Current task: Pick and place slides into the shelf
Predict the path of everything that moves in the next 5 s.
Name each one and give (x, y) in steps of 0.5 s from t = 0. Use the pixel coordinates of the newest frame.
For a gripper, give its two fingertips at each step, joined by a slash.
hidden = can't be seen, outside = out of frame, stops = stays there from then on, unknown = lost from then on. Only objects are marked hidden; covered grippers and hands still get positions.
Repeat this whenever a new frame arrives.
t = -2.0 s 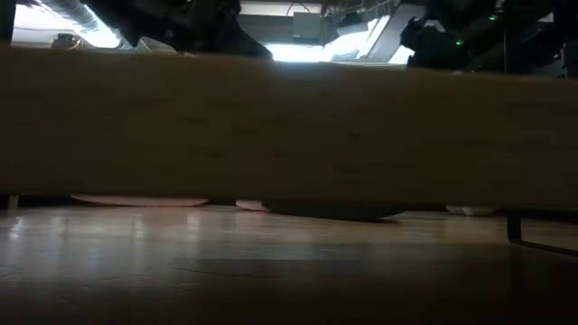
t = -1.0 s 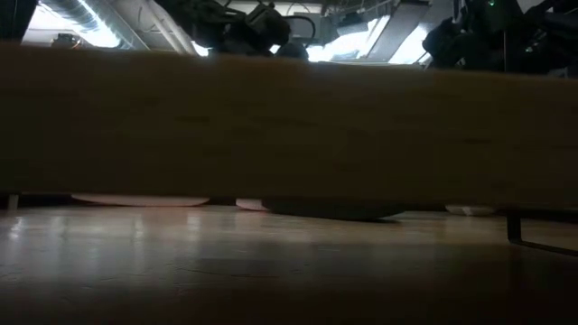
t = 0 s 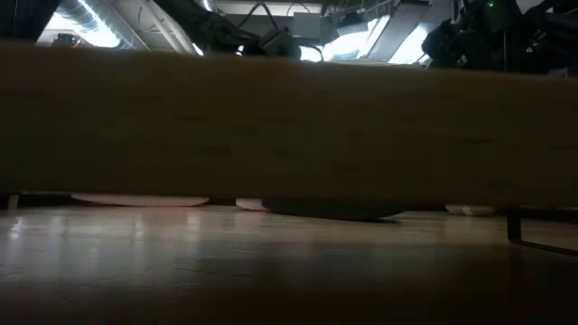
black slide sandal: (332, 193) (332, 193) (332, 193) (334, 193) (338, 192) (327, 173) (279, 110) (238, 34) (211, 7) (187, 8) (164, 13)
left gripper: (332, 146)/(294, 149) (336, 172)/(298, 173) (334, 182)/(303, 184) (326, 184)/(311, 185) (325, 183)/(317, 184) (314, 159)/(307, 159) (275, 97)/(268, 98) (241, 25)/(232, 26) outside outside outside
right gripper: (414, 117)/(421, 121) (414, 121)/(421, 125) (414, 123)/(421, 126) (414, 125)/(421, 129) (415, 130)/(422, 134) (415, 133)/(423, 137) (417, 136)/(424, 140) (419, 142)/(426, 145) (420, 147)/(428, 151) stops

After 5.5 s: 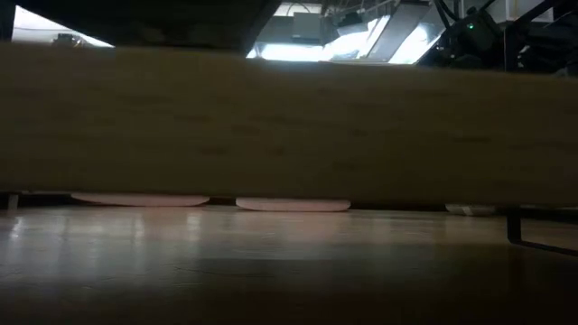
black slide sandal: (140, 18) (128, 22) (115, 26) (110, 29) (107, 30) (104, 32) (105, 36) (111, 39) (120, 42) (117, 41) (105, 41)
wooden shelf with metal legs: (289, 130) (289, 130) (289, 130) (289, 131) (289, 132) (289, 133) (289, 137) (289, 141) stops
left gripper: outside outside outside outside outside (166, 18)/(157, 20) (164, 24)/(155, 26) (168, 31)/(159, 33) (179, 34)/(170, 35) (173, 30)/(164, 31) (162, 26)/(149, 28)

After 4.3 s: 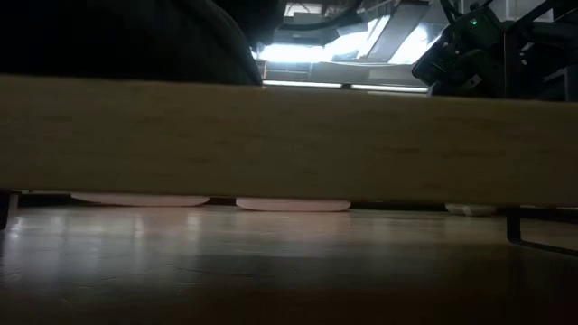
black slide sandal: (125, 42) (105, 41) stops
left gripper: (182, 32)/(173, 34) (159, 25)/(150, 27) (166, 28)/(146, 30) (173, 30)/(143, 32) (181, 33)/(142, 35) (192, 37)/(153, 38) (203, 40)/(163, 41) (218, 47)/(180, 46) (246, 62)/(222, 58) (273, 78)/(264, 70) (281, 83)/(279, 73)
right gripper: (421, 144)/(428, 148) (421, 144)/(428, 148) (421, 144)/(428, 148) (421, 144)/(428, 148) (421, 144)/(428, 148) (419, 144)/(427, 147) (418, 143)/(425, 147) (414, 138)/(420, 142) (395, 118)/(400, 121) (376, 97)/(379, 100) (366, 84)/(368, 88)

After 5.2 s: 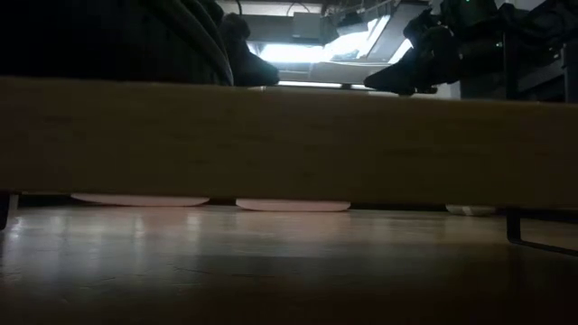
left gripper: (278, 81)/(278, 72) (288, 73)/(285, 64) (285, 79)/(284, 71) (282, 84)/(283, 75) (273, 83)/(272, 74) (237, 86)/(223, 81) (200, 89)/(173, 88) (174, 101)/(143, 101) (164, 119)/(133, 119) (163, 134)/(132, 134) (168, 146)/(136, 146)
right gripper: (364, 81)/(367, 86) (364, 81)/(367, 87) (364, 83)/(367, 88) (364, 84)/(367, 88) (362, 83)/(365, 89) (363, 84)/(365, 89) (363, 85)/(365, 89) (363, 85)/(365, 89) (363, 89)/(365, 93) (366, 97)/(369, 102) (368, 99)/(370, 104)

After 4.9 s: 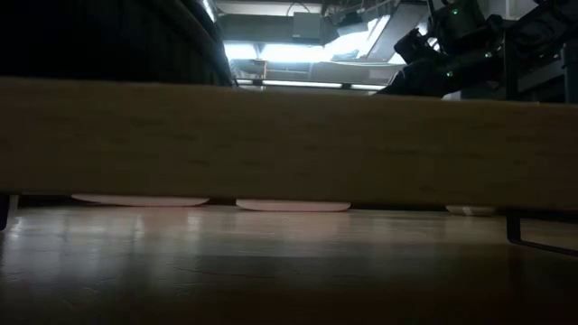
pink slide sandal: (140, 189) (140, 189) (140, 189) (140, 189) (140, 189) (140, 189) (140, 189) (141, 189) (143, 188) (145, 186) (160, 184)
left gripper: (167, 144)/(135, 144) (170, 153)/(137, 153) (170, 158)/(137, 158) (167, 165)/(134, 165) (165, 170)/(132, 170) (163, 175)/(132, 175) (161, 178)/(134, 178) (156, 179)/(141, 179) (154, 178)/(147, 178) (157, 175)/(150, 175) (170, 170)/(163, 170)

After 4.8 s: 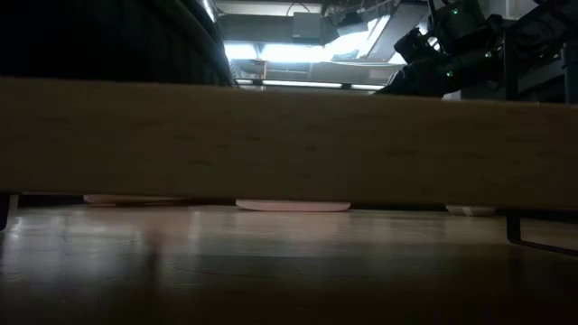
pink slide sandal: (146, 183) (181, 185) (215, 186) (209, 184) (208, 185) (208, 185) (208, 185) (208, 185) (208, 185) (208, 185) hidden
left gripper: (159, 172)/(152, 172) (186, 167)/(179, 167) (213, 162)/(206, 162) (211, 161)/(201, 161) (216, 161)/(196, 161) (219, 160)/(193, 160) (219, 160)/(191, 160) (217, 170)/(193, 170) (212, 175)/(197, 175) (208, 162)/(201, 162) (210, 128)/(202, 128)

